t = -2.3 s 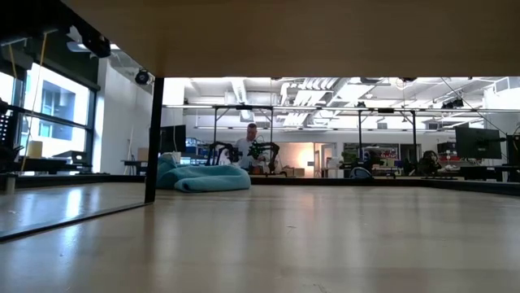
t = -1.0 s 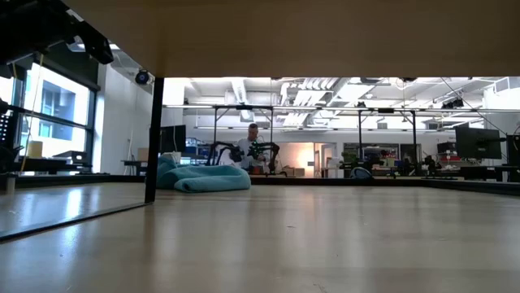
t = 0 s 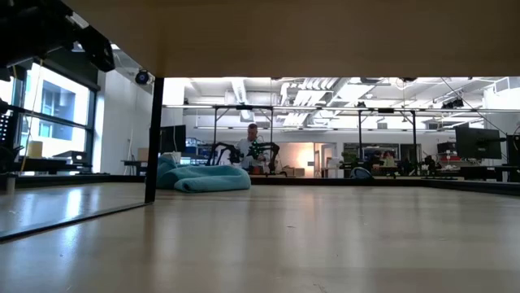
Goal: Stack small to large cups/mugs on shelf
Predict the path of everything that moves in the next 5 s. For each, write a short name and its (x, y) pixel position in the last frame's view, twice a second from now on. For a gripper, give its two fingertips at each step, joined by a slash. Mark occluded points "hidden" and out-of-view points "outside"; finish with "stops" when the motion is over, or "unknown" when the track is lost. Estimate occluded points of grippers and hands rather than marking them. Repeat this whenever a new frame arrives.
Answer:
left gripper: outside outside outside outside (122, 52)/(136, 74) (117, 50)/(135, 69) (113, 49)/(133, 64) (111, 43)/(131, 59) (111, 41)/(131, 57) (115, 46)/(134, 61) (115, 46)/(134, 61)
right gripper: outside outside outside outside (417, 50)/(402, 68) (420, 50)/(405, 67) (424, 49)/(408, 65) (426, 43)/(410, 59) (428, 41)/(412, 57) (430, 47)/(414, 63) (428, 49)/(412, 64)

